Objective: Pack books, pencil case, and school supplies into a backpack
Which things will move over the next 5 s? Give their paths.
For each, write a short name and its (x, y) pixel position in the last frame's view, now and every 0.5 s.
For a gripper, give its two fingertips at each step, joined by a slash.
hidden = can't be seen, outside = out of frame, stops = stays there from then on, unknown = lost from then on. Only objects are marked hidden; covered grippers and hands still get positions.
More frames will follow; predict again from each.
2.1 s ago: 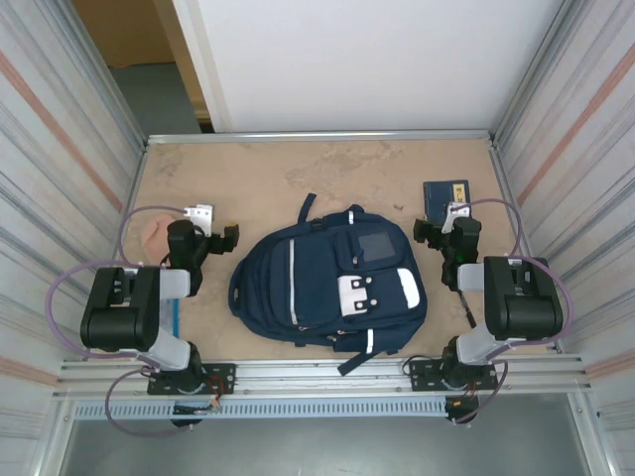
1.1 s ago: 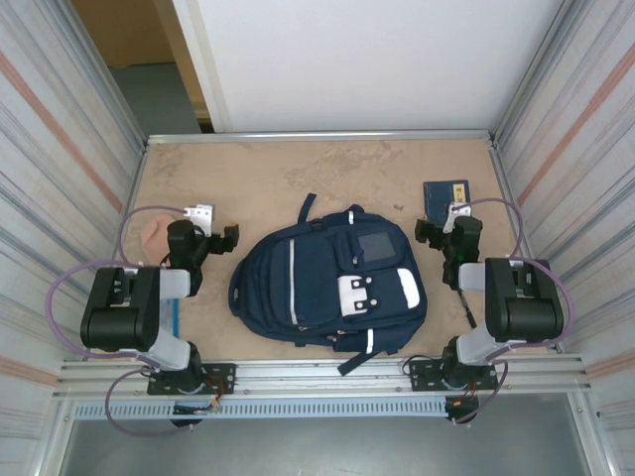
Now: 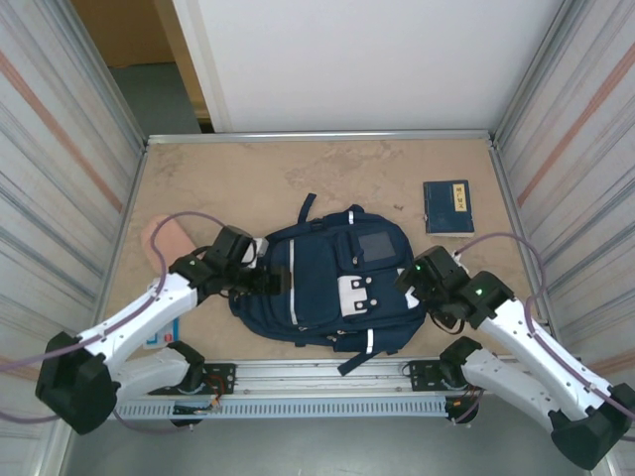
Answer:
navy backpack: (328, 282) (324, 271) (320, 260) (319, 256) (319, 256) (319, 252) (320, 237) (324, 235) (326, 235) (324, 233) (321, 232)
robot's left gripper: (238, 277)/(272, 270) (246, 283)/(280, 279) (269, 288)/(303, 284) (264, 273)/(302, 280) (224, 295)/(260, 285) (237, 292)/(245, 288) (242, 228)/(242, 228) (252, 227)/(252, 227) (259, 231)/(259, 231) (261, 235)/(261, 234) (249, 251)/(275, 243)
robot's right gripper: (404, 283)/(435, 307) (393, 266)/(413, 290) (377, 192)/(397, 214) (384, 189)/(410, 208) (344, 276)/(373, 274) (334, 285)/(361, 280) (364, 264)/(386, 263) (377, 266)/(381, 269) (371, 263)/(375, 268) (376, 250)/(383, 258) (363, 232)/(375, 242)

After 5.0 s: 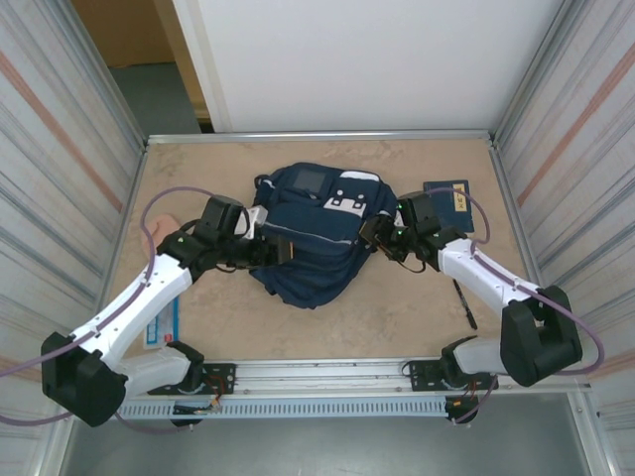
navy backpack: (321, 232) (319, 232) (316, 232) (314, 232) (317, 242) (322, 248) (324, 252) (327, 253) stops
robot's left gripper: (249, 251)/(274, 243) (289, 234)/(323, 246) (331, 225)/(362, 238) (328, 232)/(333, 234) (326, 243)/(332, 244) (329, 244)/(335, 244) (332, 240)/(337, 239) (336, 239)/(341, 237) stops
robot's right gripper: (363, 232)/(375, 242) (360, 230)/(375, 242) (416, 225)/(431, 244) (410, 236)/(425, 254) (377, 252)/(393, 264) (372, 254)/(381, 261) (379, 246)/(390, 254) (378, 251)/(382, 253) (379, 246)/(388, 249) (378, 244)/(384, 245) (375, 248)/(379, 249)

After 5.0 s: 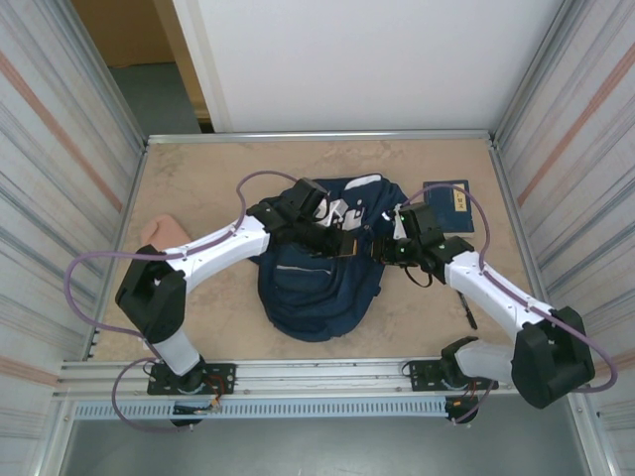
navy backpack: (327, 256) (326, 258) (325, 257) (326, 246) (337, 226) stops
robot's left gripper: (338, 242)/(343, 240) (338, 243)/(343, 241) (334, 243)/(339, 242) (341, 232)/(345, 230) (355, 214)/(360, 213) (326, 208)/(341, 202) (280, 255)/(297, 248) (302, 271)/(312, 270) (313, 275)/(324, 275) (324, 274)/(335, 275) (323, 273)/(332, 275)
robot's right gripper: (375, 248)/(379, 249) (370, 253)/(375, 253) (372, 255)/(372, 255) (356, 272)/(356, 272) (353, 266)/(353, 266) (336, 277)/(338, 276) (318, 290)/(326, 284) (357, 245)/(377, 243) (363, 250)/(383, 252) (358, 251)/(378, 258) (352, 266)/(365, 284)

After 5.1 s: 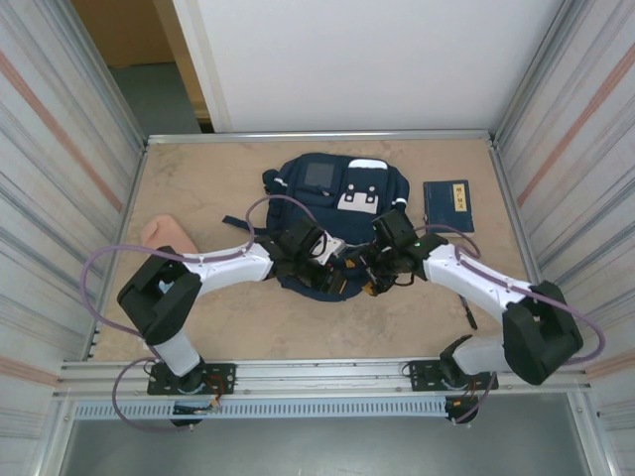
robot's left gripper: (325, 273)/(332, 275) (330, 268)/(330, 268) (320, 269)/(329, 272) (326, 270)/(338, 277) (327, 259)/(332, 262) (328, 260)/(328, 260) (324, 258)/(324, 258) (325, 262)/(325, 262) (298, 248)/(302, 250) (320, 271)/(335, 276) (312, 260)/(325, 262)
robot's right gripper: (350, 265)/(362, 284) (351, 271)/(357, 280) (350, 269)/(358, 281) (348, 269)/(353, 277) (345, 267)/(347, 270) (352, 257)/(360, 270) (355, 260)/(370, 274) (346, 270)/(349, 274) (349, 269)/(350, 270) (346, 269)/(346, 270) (342, 271)/(343, 272)

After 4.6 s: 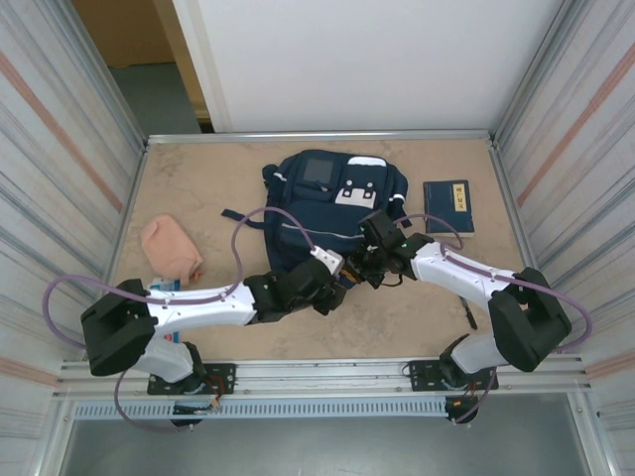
navy backpack: (333, 220) (333, 220) (333, 220) (334, 220) (336, 220) (338, 221) (343, 226) (345, 229) (345, 228) (341, 228) (339, 230)
robot's left gripper: (312, 266)/(328, 270) (313, 259)/(328, 263) (320, 262)/(323, 263) (322, 263)/(324, 263) (312, 263)/(313, 263) (293, 255)/(294, 256) (331, 270)/(332, 270) (343, 274)/(344, 274) (290, 249)/(291, 249) (258, 240)/(263, 238) (262, 232)/(281, 230)
robot's right gripper: (344, 271)/(344, 271) (342, 271)/(343, 272) (343, 271)/(343, 271) (347, 268)/(347, 268) (358, 266)/(359, 267) (372, 259)/(376, 261) (373, 271)/(388, 292) (373, 285)/(374, 286) (368, 278)/(368, 278) (355, 271)/(356, 271) (354, 251)/(373, 260)

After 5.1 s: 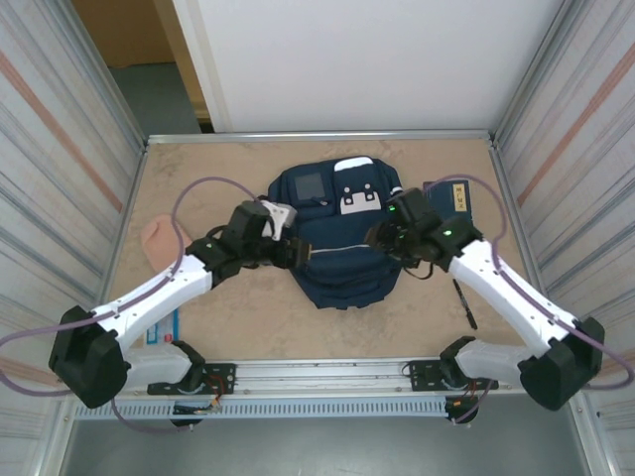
navy backpack: (339, 230) (338, 230) (338, 230) (338, 230) (333, 228) (328, 224) (321, 219) (311, 214) (301, 208) (294, 205) (294, 205)
dark blue book with yellow label: (449, 208) (449, 208) (449, 208) (449, 208) (449, 208) (449, 208) (445, 212) (430, 229) (415, 246) (404, 261) (399, 274)
robot's left gripper: (273, 236)/(293, 236) (325, 230)/(352, 253) (329, 232)/(350, 258) (338, 241)/(344, 248) (331, 228)/(331, 228) (315, 190)/(315, 190) (303, 181)/(303, 181) (297, 190)/(297, 190) (284, 193)/(284, 194) (291, 198)/(308, 207) (343, 243)/(362, 251)
robot's right gripper: (373, 239)/(392, 250) (418, 236)/(437, 252) (420, 230)/(436, 247) (416, 233)/(433, 250) (417, 238)/(435, 254) (429, 237)/(446, 255) (444, 212)/(457, 226) (437, 213)/(448, 224) (403, 240)/(416, 249) (373, 293)/(388, 299) (422, 265)/(432, 272)

